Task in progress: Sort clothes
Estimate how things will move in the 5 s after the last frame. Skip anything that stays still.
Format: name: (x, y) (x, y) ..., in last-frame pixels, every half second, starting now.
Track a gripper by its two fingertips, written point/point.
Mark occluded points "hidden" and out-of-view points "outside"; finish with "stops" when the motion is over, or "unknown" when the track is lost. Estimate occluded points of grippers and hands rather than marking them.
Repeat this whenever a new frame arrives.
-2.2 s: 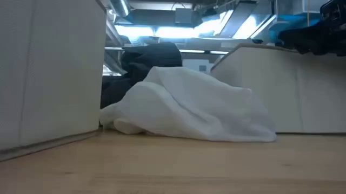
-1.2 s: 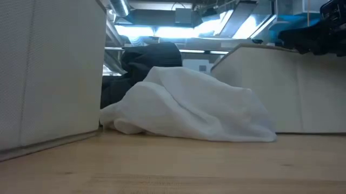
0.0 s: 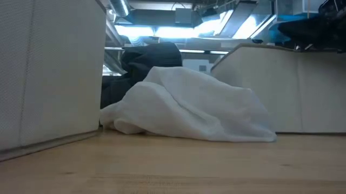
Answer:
black garment: (149, 81) (149, 81) (149, 81) (149, 81) (149, 81) (149, 82) (150, 83) (148, 87) (151, 83) (160, 63) (156, 38)
left gripper: outside outside outside outside (140, 13)/(151, 12) (147, 36)/(157, 30) (143, 56)/(155, 52) (141, 71)/(148, 69) (147, 59)/(151, 58) (156, 22)/(160, 21) outside
right gripper: (277, 27)/(275, 44) (276, 28)/(275, 44) (275, 29)/(275, 44) (275, 30)/(275, 44) (275, 32)/(275, 44) stops

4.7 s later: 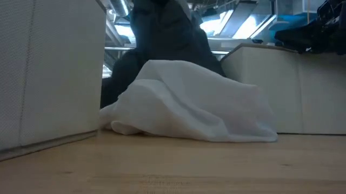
black garment: (164, 52) (151, 29) hidden hidden hidden hidden (102, 65) (98, 71) (99, 72) stops
left gripper: (159, 4)/(163, 3) outside outside outside outside outside (89, 35)/(95, 33) (88, 37)/(94, 34) (85, 39)/(93, 37) (84, 43)/(92, 40) (84, 43)/(92, 40)

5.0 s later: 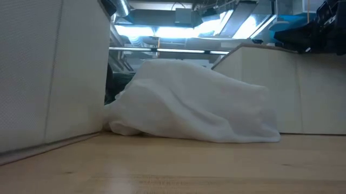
black garment: (100, 74) (100, 74) (101, 72) (102, 70) (104, 70) (104, 68) (103, 64) (103, 58) (110, 45) (113, 36) (110, 31)
left gripper: (84, 43)/(92, 40) (84, 42)/(92, 39) outside outside outside outside outside outside outside (108, 35)/(113, 34) (103, 24)/(108, 23)
right gripper: (274, 36)/(275, 44) (274, 36)/(275, 44) (274, 36)/(275, 44) (274, 37)/(275, 45) (273, 38)/(275, 45) (273, 38)/(275, 45) (273, 39)/(275, 45) (272, 40)/(275, 45) stops

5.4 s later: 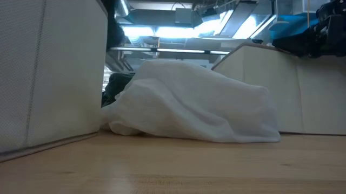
left gripper: (99, 16)/(104, 15) outside outside outside outside outside outside outside (151, 34)/(158, 32) (144, 61)/(152, 57) (138, 74)/(149, 70)

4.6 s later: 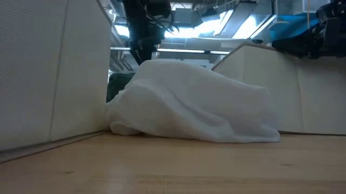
dark green garment: (128, 96) (128, 96) (128, 96) (128, 96) (128, 97) (128, 99) (128, 100) (134, 93) (150, 74) (167, 44) (134, 44)
left gripper: (142, 68)/(151, 64) (137, 76)/(149, 72) (137, 79)/(146, 77) (141, 71)/(148, 68) (136, 77)/(147, 73) (132, 90)/(143, 87) (134, 97)/(141, 95) (146, 75)/(150, 74) (162, 37)/(166, 36) outside outside

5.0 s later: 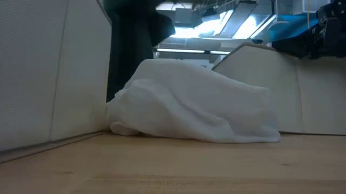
dark green garment: (134, 44) (115, 54) (111, 72) (108, 84) stops
left gripper: outside outside outside outside outside outside outside (155, 22)/(161, 15) (153, 38)/(161, 32) (150, 65)/(161, 60) (147, 92)/(161, 88)

